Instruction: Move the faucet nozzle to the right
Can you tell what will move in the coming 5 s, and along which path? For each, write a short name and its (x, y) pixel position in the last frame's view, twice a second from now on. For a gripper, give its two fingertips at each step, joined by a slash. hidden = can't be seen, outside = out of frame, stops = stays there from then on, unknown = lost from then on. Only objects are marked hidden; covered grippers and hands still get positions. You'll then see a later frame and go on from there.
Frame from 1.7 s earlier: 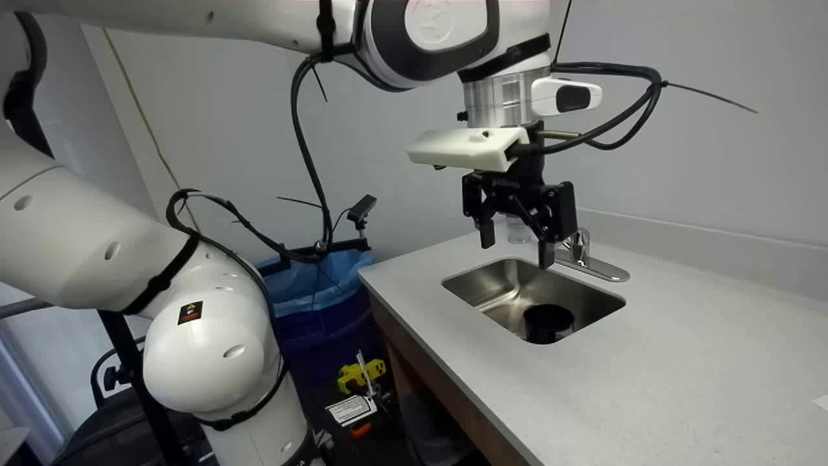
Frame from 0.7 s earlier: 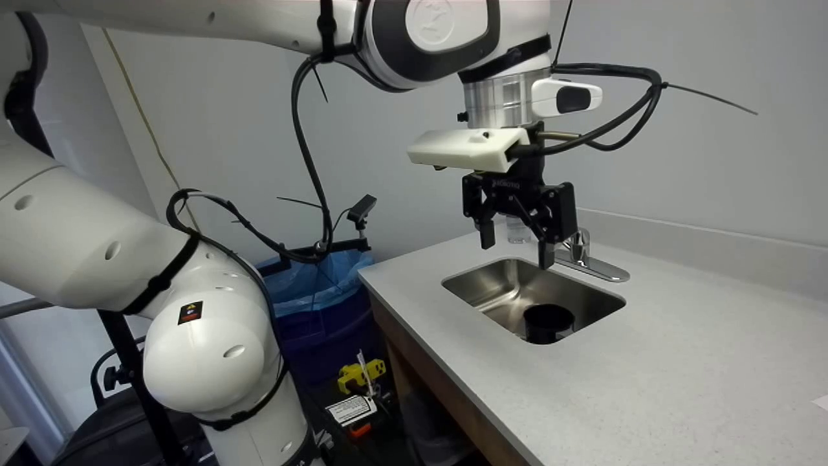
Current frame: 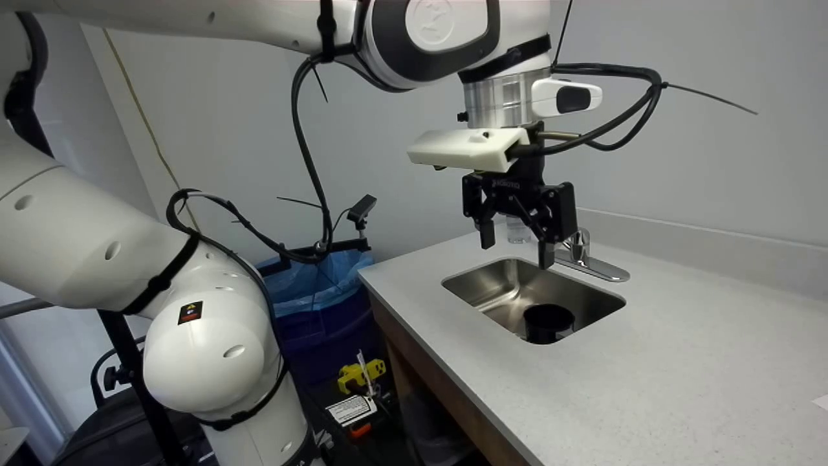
gripper: (546, 267)/(492, 249) (546, 267)/(492, 249) (546, 267)/(492, 249) (546, 267)/(492, 249) (546, 267)/(492, 249) (548, 272)/(494, 253) (575, 291)/(516, 269) (575, 289)/(516, 268) (574, 285)/(515, 266) (561, 240)/(512, 232) (561, 213)/(519, 206)

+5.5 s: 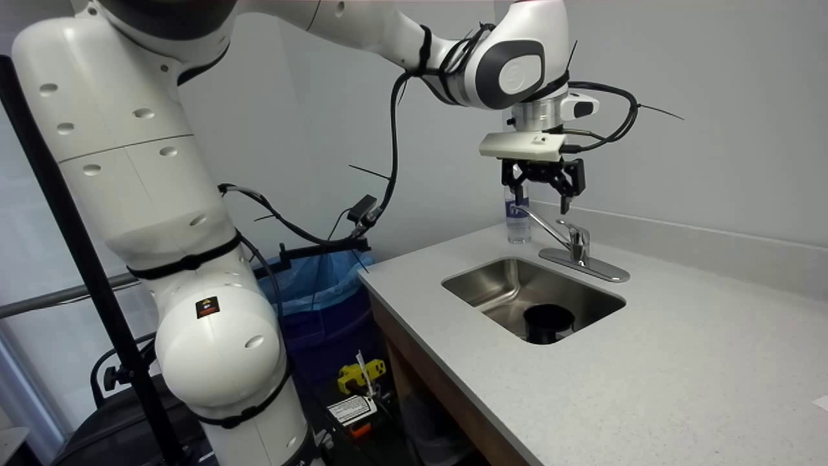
gripper: (564, 212)/(522, 205) (563, 213)/(522, 206) (557, 205)/(517, 200) (553, 199)/(518, 195) (557, 192)/(525, 187) (558, 190)/(526, 186) (559, 192)/(527, 187) (556, 197)/(525, 192) (558, 196)/(529, 191) (552, 203)/(541, 200) (539, 209)/(539, 208)

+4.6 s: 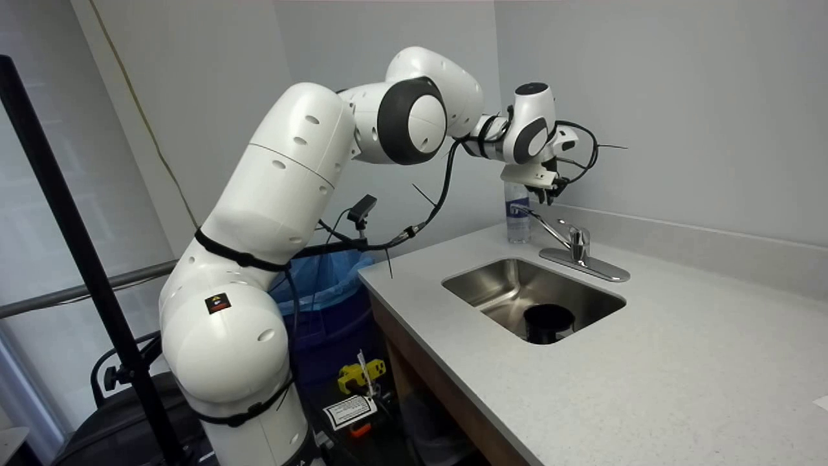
chrome faucet nozzle: (543, 225) (543, 225) (543, 225) (540, 226) (536, 228) (535, 231) (538, 234) (544, 237) (552, 239) (562, 241) (581, 241)
gripper: (551, 203)/(543, 202) (535, 211)/(535, 211) (524, 212)/(524, 212) (522, 213)/(521, 213) (518, 222)/(518, 222) (519, 229)/(518, 229) (520, 230)/(520, 230) (526, 235)/(525, 235) (531, 237)/(531, 237) (550, 243)/(550, 242) (567, 247)/(567, 246)

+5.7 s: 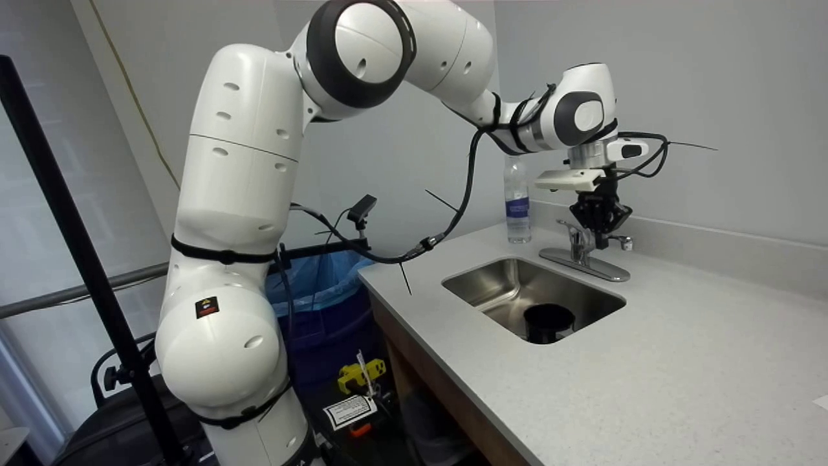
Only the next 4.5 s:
chrome faucet nozzle: (607, 241) (619, 238) (628, 235) stops
gripper: (604, 248)/(603, 248) (625, 251)/(625, 251) (639, 245)/(638, 245) (658, 227)/(657, 227) (669, 194)/(669, 194) (638, 173)/(638, 173) (596, 163)/(596, 163) (567, 168)/(567, 168) (553, 172)/(553, 172) (552, 170)/(552, 170)

